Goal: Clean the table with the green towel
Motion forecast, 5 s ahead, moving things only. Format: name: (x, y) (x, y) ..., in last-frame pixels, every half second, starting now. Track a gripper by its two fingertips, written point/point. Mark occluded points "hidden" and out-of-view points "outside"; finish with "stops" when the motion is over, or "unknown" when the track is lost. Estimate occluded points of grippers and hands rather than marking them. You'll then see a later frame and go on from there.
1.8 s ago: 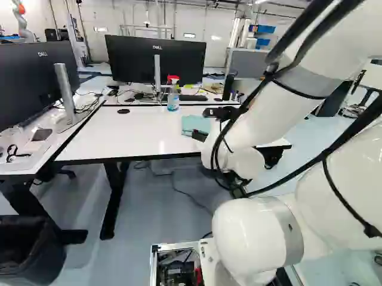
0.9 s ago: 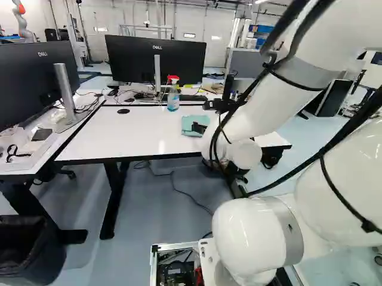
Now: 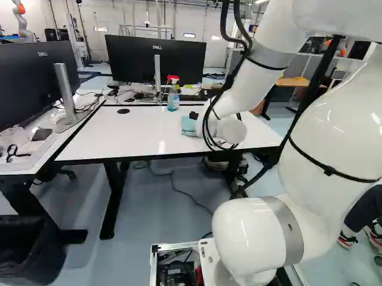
green towel: (196, 126) (196, 126) (196, 126) (196, 126) (196, 126) (196, 126) (194, 126) (194, 125) (197, 121) (200, 117) (203, 116)
robot's right gripper: (193, 113)/(217, 114) (190, 110)/(213, 110) (187, 111)/(208, 111) (183, 116)/(203, 115) (183, 121)/(203, 121) (183, 122)/(202, 122) (190, 123)/(195, 122) (191, 120)/(194, 120) (194, 113)/(197, 113) (198, 106)/(200, 106) (203, 104)/(205, 105)

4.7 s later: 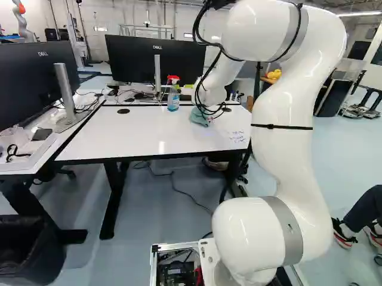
green towel: (201, 116) (205, 116) (209, 117) (214, 117) (214, 117) (215, 117) (215, 116) (215, 113) (214, 112) (213, 115) (214, 116)
robot's right gripper: (199, 105)/(202, 105) (205, 104)/(208, 105) (212, 105)/(215, 105) (214, 108)/(216, 109) (213, 117)/(216, 118) (213, 117)/(216, 117) (215, 114)/(217, 114) (214, 111)/(217, 112) (209, 110)/(212, 110) (206, 112)/(208, 112) (208, 115)/(210, 115)

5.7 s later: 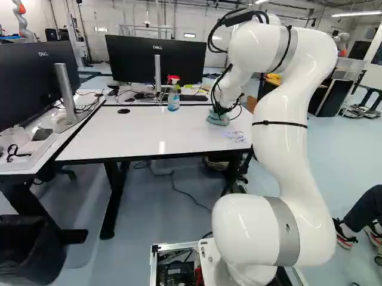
green towel: (218, 117) (218, 116) (217, 113) (213, 112) (211, 113) (212, 115) (216, 117) (218, 118) (218, 118) (217, 119) (214, 121)
robot's right gripper: (217, 115)/(219, 115) (216, 112)/(218, 113) (212, 110)/(215, 110) (206, 109)/(208, 109) (203, 110)/(205, 110) (205, 113)/(207, 113) (212, 114)/(214, 115) (215, 115)/(218, 115) (215, 112)/(217, 112) (211, 111)/(214, 111) (208, 114)/(211, 114)

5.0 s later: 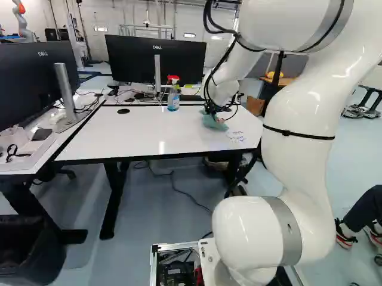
green towel: (214, 121) (213, 123) (213, 123) (213, 124) (215, 125) (220, 128) (227, 132) (232, 135) (234, 136) (235, 138) (236, 141)
robot's right gripper: (208, 114)/(211, 114) (207, 117)/(209, 117) (207, 117)/(209, 117) (207, 113)/(210, 113) (213, 116)/(216, 116) (221, 119)/(224, 120) (229, 123)/(232, 124) (238, 126)/(241, 127) (238, 127)/(241, 127) (238, 131)/(241, 131) (237, 135)/(241, 135)

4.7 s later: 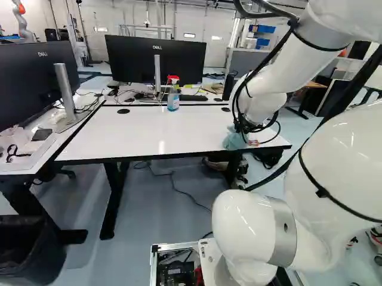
green towel: (235, 139) (236, 142) (237, 141) (238, 141) (241, 140) (244, 137) (244, 135) (240, 135) (238, 137) (240, 140) (242, 143)
robot's right gripper: (237, 132)/(241, 133) (237, 135)/(241, 136) (239, 138)/(243, 138) (239, 139)/(242, 139) (245, 139)/(249, 140) (250, 136)/(253, 137) (244, 132)/(247, 132) (235, 130)/(238, 131) (229, 132)/(233, 132) (231, 137)/(235, 137) (239, 139)/(242, 140)

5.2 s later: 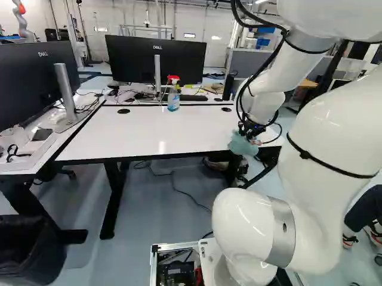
green towel: (243, 144) (242, 140) (238, 138) (235, 140) (233, 143) (232, 146) (236, 146) (241, 145) (237, 144) (230, 142) (226, 141)
robot's right gripper: (242, 138)/(245, 139) (240, 134)/(243, 134) (232, 130)/(235, 131) (223, 130)/(226, 130) (221, 134)/(224, 134) (227, 137)/(230, 138) (236, 138)/(239, 139) (241, 137)/(245, 138) (237, 132)/(241, 133) (228, 131)/(231, 132) (218, 129)/(221, 129)

